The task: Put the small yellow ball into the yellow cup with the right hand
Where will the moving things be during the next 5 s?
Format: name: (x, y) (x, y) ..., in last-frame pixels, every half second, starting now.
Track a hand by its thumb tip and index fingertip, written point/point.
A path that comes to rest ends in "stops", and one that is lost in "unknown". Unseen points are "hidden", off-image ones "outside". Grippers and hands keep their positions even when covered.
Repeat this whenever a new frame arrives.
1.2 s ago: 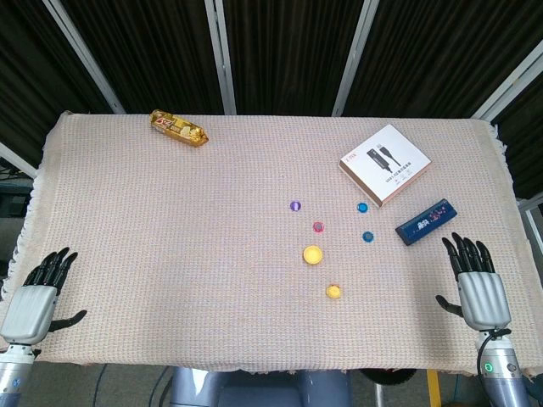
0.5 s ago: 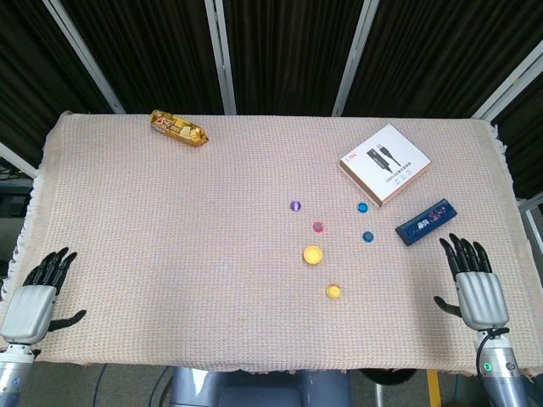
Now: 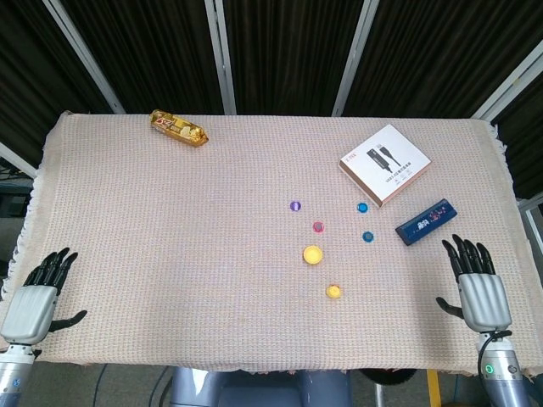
small yellow ball: (333, 292) (333, 292) (333, 292) (333, 292) (333, 292) (333, 292) (333, 293) (334, 293) (333, 288) (324, 275) (308, 265)
right robot hand: (437, 298)/(443, 240) (399, 305)/(394, 259) (352, 305)/(346, 271) (334, 305)/(329, 275) (331, 303)/(327, 278) (335, 301)/(332, 281) (333, 300)/(331, 285) (333, 300)/(331, 285) (333, 295)/(331, 281) (323, 283)/(321, 269) (308, 272)/(305, 258)

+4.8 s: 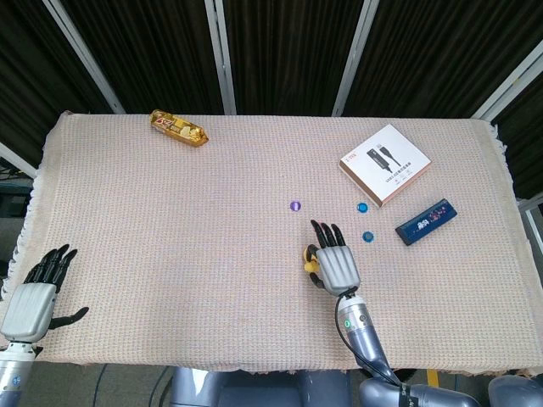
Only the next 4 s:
small yellow ball: (311, 266) (301, 261) (305, 255) (312, 252) stops
right robot hand: (311, 274)/(309, 260) (301, 268)/(299, 254) (305, 262)/(301, 248) (312, 259)/(310, 245) (314, 262)/(310, 248) (311, 264)/(308, 250) (311, 263)/(307, 249) (312, 263)/(309, 247) (321, 265)/(316, 242)

